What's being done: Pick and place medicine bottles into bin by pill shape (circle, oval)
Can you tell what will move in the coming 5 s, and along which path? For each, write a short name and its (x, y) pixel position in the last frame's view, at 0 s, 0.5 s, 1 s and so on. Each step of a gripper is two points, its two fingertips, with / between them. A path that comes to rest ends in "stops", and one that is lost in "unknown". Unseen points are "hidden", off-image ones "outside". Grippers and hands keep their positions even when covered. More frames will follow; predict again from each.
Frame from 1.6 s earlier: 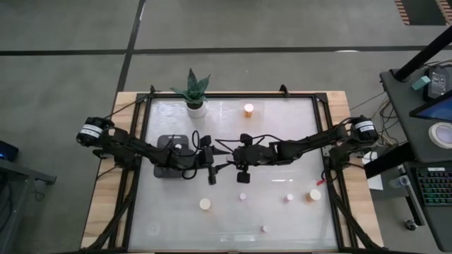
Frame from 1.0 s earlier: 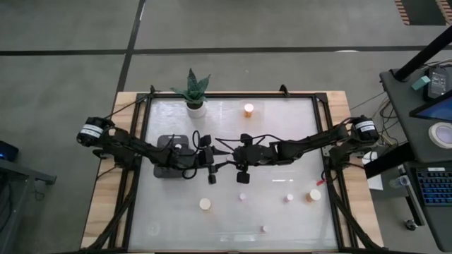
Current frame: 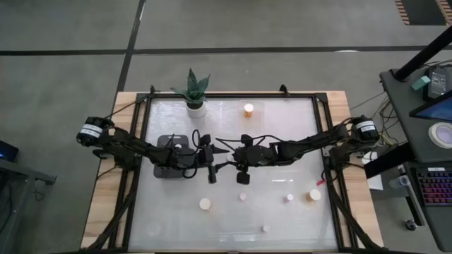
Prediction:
robot's left gripper: (230, 152)/(232, 162) (228, 153)/(229, 164) (230, 154)/(230, 157) (235, 153)/(235, 153) (234, 154)/(234, 154) (235, 152)/(235, 152) (233, 151)/(233, 151) (228, 159)/(228, 159) (231, 154)/(231, 163) (234, 152)/(235, 162) (235, 153)/(236, 160)

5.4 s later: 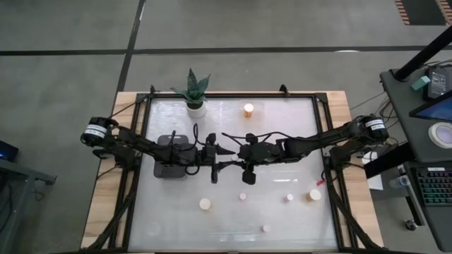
small purple bottle with white cap: (235, 158) (234, 158) (234, 158) (226, 158) (204, 153) (182, 148) (176, 148) (175, 151) (173, 153) stops
robot's left gripper: (236, 153)/(236, 160) (236, 155)/(236, 159) (235, 154)/(235, 159) (226, 157)/(226, 162) (176, 148)/(178, 151) (169, 138)/(172, 140) (170, 138)/(174, 141) (172, 146)/(175, 149) (173, 152)/(176, 156) stops

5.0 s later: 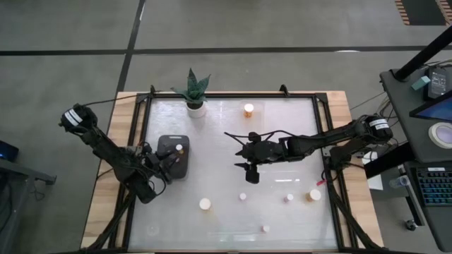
small pink bottle with white cap: hidden hidden hidden hidden hidden hidden hidden hidden hidden (244, 148) (215, 150)
robot's right gripper: (234, 164)/(235, 155) (234, 164)/(235, 155) (242, 170)/(243, 162) (261, 197)/(263, 190) (290, 173)/(294, 166) (294, 152)/(302, 145) (295, 151)/(303, 145) (294, 150)/(297, 148) (277, 151)/(280, 148) (242, 150)/(243, 146) (216, 151)/(217, 146)

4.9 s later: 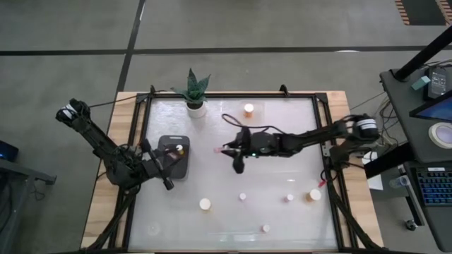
small pink bottle with white cap: (220, 150) (201, 153) (191, 156) (185, 157) (184, 157) (183, 157) stops
robot's right gripper: (221, 151)/(223, 146) (200, 155)/(201, 150) (192, 156)/(193, 151) (188, 157)/(188, 152) (188, 158)/(189, 152) (187, 157)/(188, 152) (187, 157)/(188, 152) (188, 160)/(189, 150) (199, 163)/(200, 153) (222, 177)/(221, 167) (250, 181)/(250, 170)

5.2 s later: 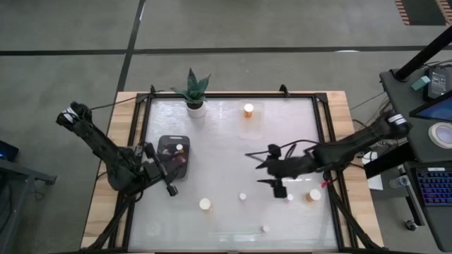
large orange bottle with white cap: (206, 205) (206, 205) (206, 205) (206, 205) (206, 205) hidden hidden hidden hidden (221, 196) hidden
robot's left gripper: (184, 153)/(188, 160) (191, 159)/(196, 166) (208, 161)/(210, 169) (219, 164)/(222, 172) (217, 196)/(219, 202) (206, 213)/(207, 216) (204, 204)/(205, 214) (205, 200)/(207, 213) (208, 201)/(209, 215) (212, 198)/(216, 211) (217, 197)/(226, 205)
robot's right gripper: (257, 181)/(256, 169) (268, 167)/(267, 155) (276, 156)/(276, 144) (284, 159)/(283, 146) (292, 157)/(290, 144) stops

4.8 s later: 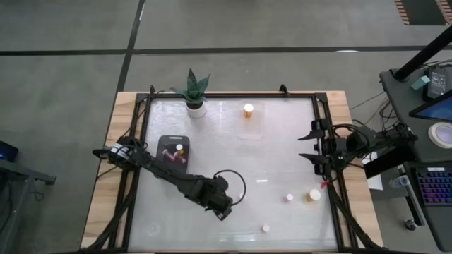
large orange bottle with white cap: hidden hidden hidden hidden (237, 174) (240, 170) (239, 159) (230, 146) (223, 147) (219, 145) (218, 145)
robot's left gripper: (214, 195)/(221, 205) (217, 198)/(226, 205) (216, 199)/(224, 206) (217, 200)/(222, 205) (228, 178)/(231, 185) (243, 166)/(244, 174) (238, 150)/(239, 159) (229, 142)/(231, 150) (221, 141)/(223, 149) (217, 140)/(219, 149) (217, 140)/(219, 148)
robot's right gripper: (290, 157)/(289, 144) (289, 159)/(288, 146) (289, 159)/(288, 146) (289, 159)/(288, 146) (289, 159)/(288, 146) (287, 159)/(285, 146) (276, 157)/(276, 144) (259, 155)/(259, 143) (241, 156)/(243, 142) (226, 154)/(230, 136) (219, 152)/(223, 134)

